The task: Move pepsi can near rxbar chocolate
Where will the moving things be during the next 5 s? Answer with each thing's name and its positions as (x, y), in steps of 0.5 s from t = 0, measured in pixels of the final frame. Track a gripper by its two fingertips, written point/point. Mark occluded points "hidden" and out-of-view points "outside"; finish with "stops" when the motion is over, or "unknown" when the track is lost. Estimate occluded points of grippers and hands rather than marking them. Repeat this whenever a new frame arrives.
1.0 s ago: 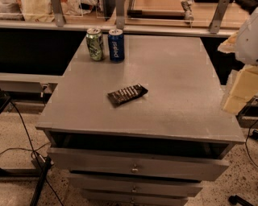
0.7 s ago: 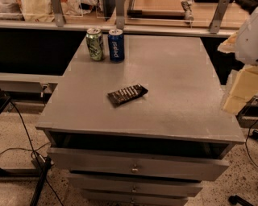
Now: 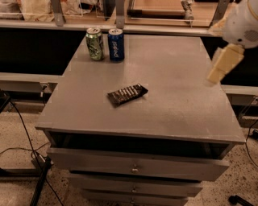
blue pepsi can: (116, 45) (116, 45) (116, 45) (116, 45) (116, 45) (116, 45) (116, 45) (116, 45) (116, 45) (117, 45) (123, 45)
robot gripper with yellow fingers: (207, 83)/(209, 31) (186, 58)/(197, 13) (166, 40)/(186, 4) (148, 32)/(175, 4) (133, 33)/(161, 9) (123, 36)/(150, 14) (119, 41)/(144, 17) (115, 46)/(138, 21) (108, 47)/(125, 27) (108, 41)/(118, 30) (115, 40)/(125, 29)

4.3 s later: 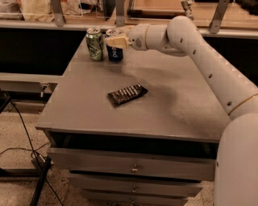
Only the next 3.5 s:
blue pepsi can: (114, 45) (121, 45) (128, 44) (135, 48) (144, 62) (145, 64) (144, 65) (144, 66)
robot gripper with yellow fingers: (106, 41)/(115, 30) (113, 40)/(122, 29) (120, 39)/(129, 28) (128, 43)/(137, 31) (138, 57)/(145, 43) (139, 60)/(146, 45) (142, 65)/(150, 43) (145, 69)/(155, 39)

